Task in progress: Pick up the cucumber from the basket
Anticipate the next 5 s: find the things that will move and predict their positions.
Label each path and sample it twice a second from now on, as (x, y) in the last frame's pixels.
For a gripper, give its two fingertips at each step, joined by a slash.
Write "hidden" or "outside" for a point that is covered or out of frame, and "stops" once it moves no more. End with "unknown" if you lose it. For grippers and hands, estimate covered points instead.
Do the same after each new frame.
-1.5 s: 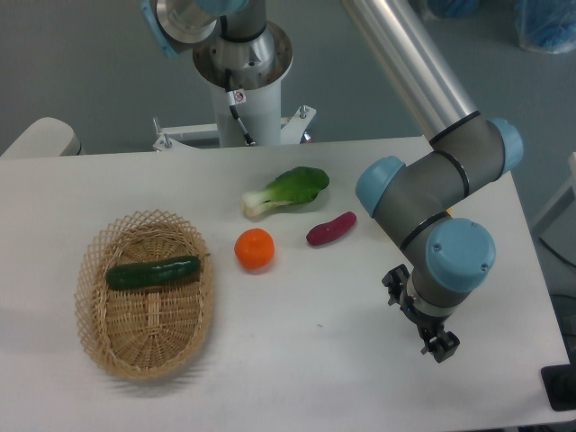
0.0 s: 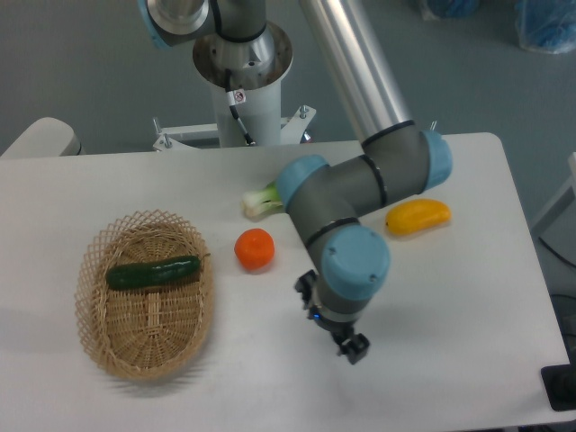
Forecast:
green cucumber: (153, 273) (153, 273) (153, 273) (153, 273) (153, 275) (150, 288) (209, 305) (268, 322) (336, 338) (384, 343) (397, 345)
gripper: (347, 352)/(315, 309) (271, 319)/(242, 277) (207, 292)/(182, 253) (180, 283)/(157, 245) (172, 288)/(158, 263) (167, 291)/(160, 279) (190, 309)/(181, 297) (264, 333)/(255, 319) (353, 338)/(343, 324) (412, 347)/(402, 333) (419, 350)/(409, 336)

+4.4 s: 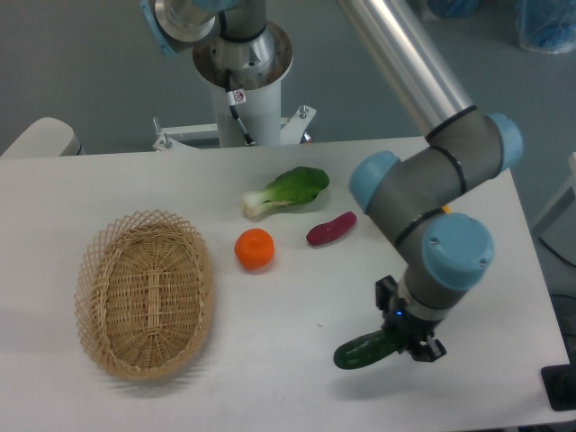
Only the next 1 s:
green cucumber: (381, 343) (396, 346) (399, 345)
gripper: (403, 347)/(393, 333) (418, 351)/(409, 337) (420, 349)/(411, 336)

